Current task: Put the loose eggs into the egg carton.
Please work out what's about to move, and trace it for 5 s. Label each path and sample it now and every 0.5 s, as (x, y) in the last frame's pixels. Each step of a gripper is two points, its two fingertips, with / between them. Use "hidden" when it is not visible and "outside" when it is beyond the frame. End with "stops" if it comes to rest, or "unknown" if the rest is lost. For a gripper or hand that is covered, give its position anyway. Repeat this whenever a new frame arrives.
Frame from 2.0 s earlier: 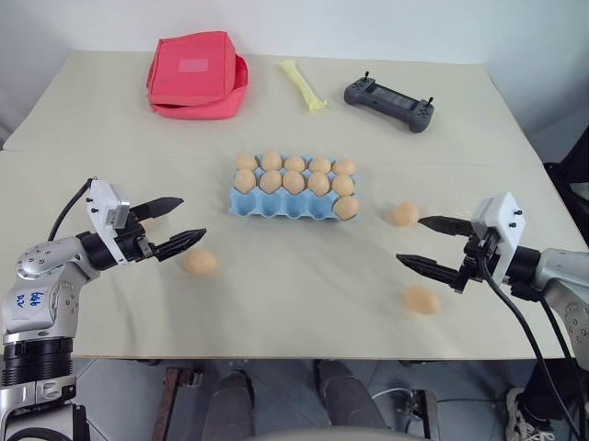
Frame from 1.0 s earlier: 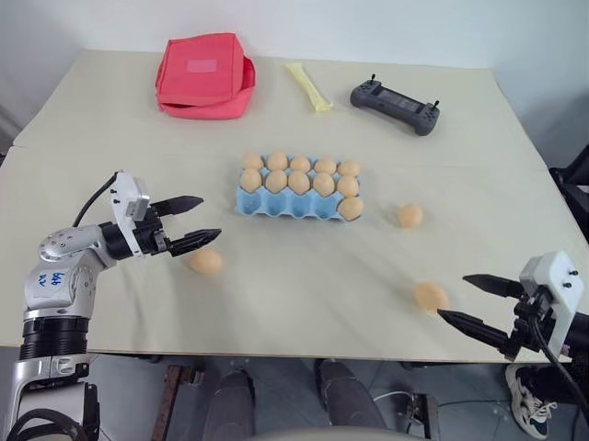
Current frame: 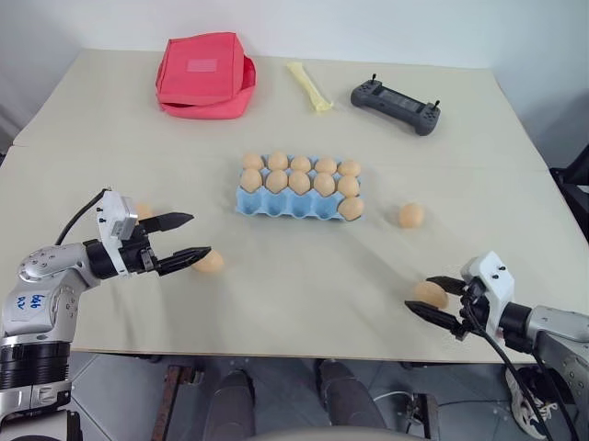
brown egg: (430, 295) (382, 244) (334, 194) (321, 195) (320, 205) (317, 204) (317, 204) (317, 204) (317, 204) hidden hidden
brown egg: (411, 217) hidden hidden hidden (408, 216) (403, 213) (403, 213) (405, 204) (381, 187) (297, 187) (280, 204)
brown egg: (209, 260) (205, 262) (201, 264) (200, 265) (200, 265) (200, 264) (200, 264) (200, 264) (198, 264) (192, 267) (186, 270)
brown egg: (140, 217) (138, 219) (136, 220) (134, 221) (137, 220) (134, 220) (133, 220) (130, 221) (127, 222) (119, 225) (114, 230)
left gripper: (194, 217)/(212, 248) (190, 211)/(210, 242) (185, 205)/(208, 236) (180, 202)/(204, 233) (184, 196)/(208, 227) (179, 200)/(202, 231) (177, 201)/(201, 231) (170, 206)/(195, 236) (166, 209)/(194, 239) (164, 209)/(193, 239) (161, 209)/(190, 238)
right gripper: (425, 279)/(404, 302) (381, 230)/(362, 248) (337, 180)/(320, 194) (334, 171)/(316, 193) (360, 164)/(334, 198) (465, 237)/(438, 263) (432, 198)/(402, 218) (412, 192)/(389, 208) (375, 175)/(355, 191) (293, 175)/(274, 193) (279, 163)/(254, 191)

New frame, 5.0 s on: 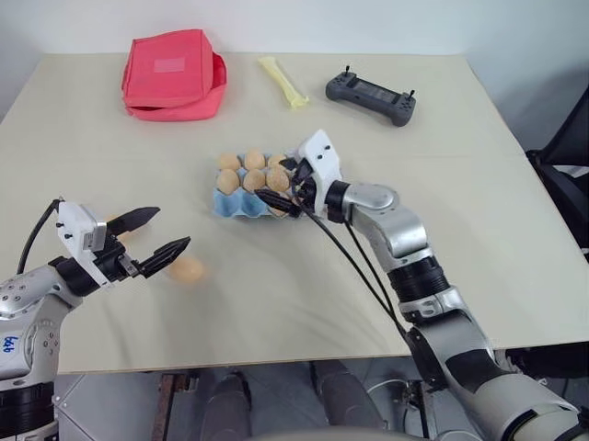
brown egg: hidden (302, 204) (306, 203) (308, 203) (310, 204) (313, 204) stops
brown egg: (280, 204) (278, 204) (282, 203) (284, 203) (286, 203) (289, 203) stops
brown egg: (186, 270) (186, 270) (190, 266) (192, 263) (194, 258) (196, 253) (225, 216) (259, 186) (267, 203) stops
brown egg: (114, 230) (112, 231) (118, 227) (121, 225) (123, 224) (125, 223) (130, 221) (133, 220) hidden (136, 219) (131, 220)
left gripper: (161, 209)/(190, 238) (121, 224)/(161, 242) (100, 286)/(146, 297) (135, 270)/(173, 282) (170, 253)/(199, 266) (206, 237)/(225, 250) (235, 200)/(253, 215) (268, 170)/(284, 187) (243, 138)/(272, 165) (102, 196)/(145, 208) (63, 229)/(108, 231)
right gripper: (279, 163)/(254, 191) (336, 196)/(329, 236) (339, 217)/(345, 257) (329, 216)/(335, 257) (328, 216)/(332, 256) (327, 215)/(329, 255) (338, 209)/(337, 251) (350, 208)/(343, 249) (351, 198)/(345, 239) (380, 219)/(376, 257) (395, 212)/(387, 252)

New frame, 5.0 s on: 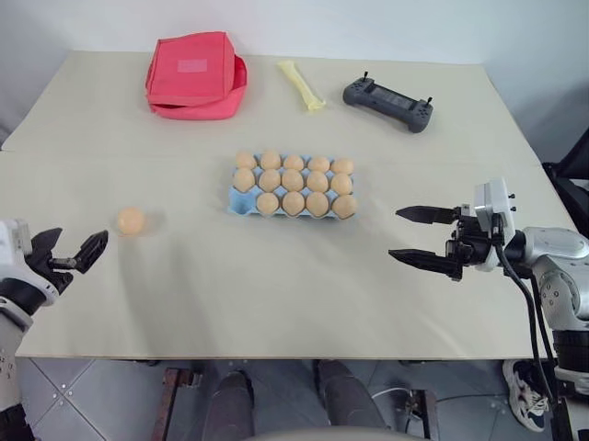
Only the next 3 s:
brown egg: (131, 220) (131, 220) (140, 192) (150, 163) (220, 169) (242, 187) (248, 195)
left gripper: (63, 229)/(108, 231) (102, 208)/(140, 212) (127, 180)/(159, 187) (153, 152)/(178, 161) (224, 158)/(244, 172) (251, 170)/(268, 188) (263, 169)/(280, 190)
right gripper: (395, 212)/(387, 252) (394, 209)/(386, 249) (393, 204)/(383, 243) (392, 198)/(380, 238) (386, 186)/(372, 227) (387, 184)/(373, 226) (391, 189)/(376, 231)

